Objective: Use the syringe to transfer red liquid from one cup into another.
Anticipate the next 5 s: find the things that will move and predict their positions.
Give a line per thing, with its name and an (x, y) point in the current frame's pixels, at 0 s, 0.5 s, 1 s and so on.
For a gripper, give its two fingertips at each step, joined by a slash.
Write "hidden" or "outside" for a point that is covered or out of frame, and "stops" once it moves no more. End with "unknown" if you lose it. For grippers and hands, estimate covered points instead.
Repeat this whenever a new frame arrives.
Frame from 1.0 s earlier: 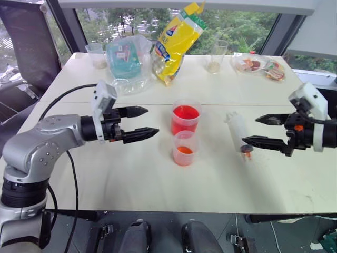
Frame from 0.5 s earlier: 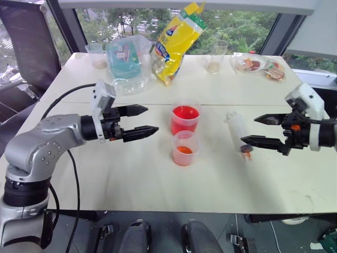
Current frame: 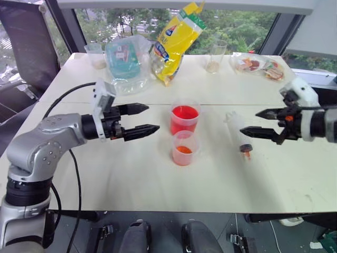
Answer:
large clear plastic syringe: (240, 134) (240, 134) (240, 134) (239, 113) (217, 88) (200, 91) (184, 93) (186, 94) (186, 94) (187, 91) (186, 89)
left gripper: (160, 127)/(149, 107) (165, 126)/(154, 107) (167, 128)/(155, 108) (161, 121)/(149, 101) (170, 106)/(157, 88) (183, 92)/(170, 75) (197, 79)/(183, 63) (196, 71)/(190, 67) (196, 70)/(191, 67) (197, 63)/(192, 60) (198, 60)/(192, 54)
right gripper: (240, 130)/(255, 115) (231, 125)/(243, 120) (225, 132)/(232, 128) (227, 110)/(234, 107) (206, 85)/(216, 82) (190, 88)/(202, 84) (174, 91)/(189, 85) stops

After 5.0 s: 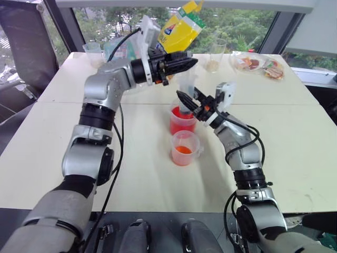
large clear plastic syringe: (186, 89) (187, 77) (192, 75) (192, 100) (189, 106) (190, 106) (188, 109) (186, 112) (187, 109) (197, 99) (226, 118)
left gripper: (198, 60)/(192, 54) (189, 71)/(175, 55) (176, 75)/(163, 58) (180, 74)/(169, 58) (189, 73)/(183, 59) (191, 74)/(195, 70) (190, 79)/(192, 72) (188, 84)/(189, 74) (183, 90)/(176, 75) (167, 102)/(158, 84) (169, 112)/(159, 93)
right gripper: (176, 91)/(191, 86) (176, 81)/(192, 75) (180, 80)/(197, 74) (180, 105)/(197, 98) (177, 111)/(193, 103) (178, 112)/(194, 104) (176, 112)/(192, 104) (174, 113)/(190, 104) (174, 108)/(191, 99) (184, 97)/(201, 90) (214, 115)/(224, 111)

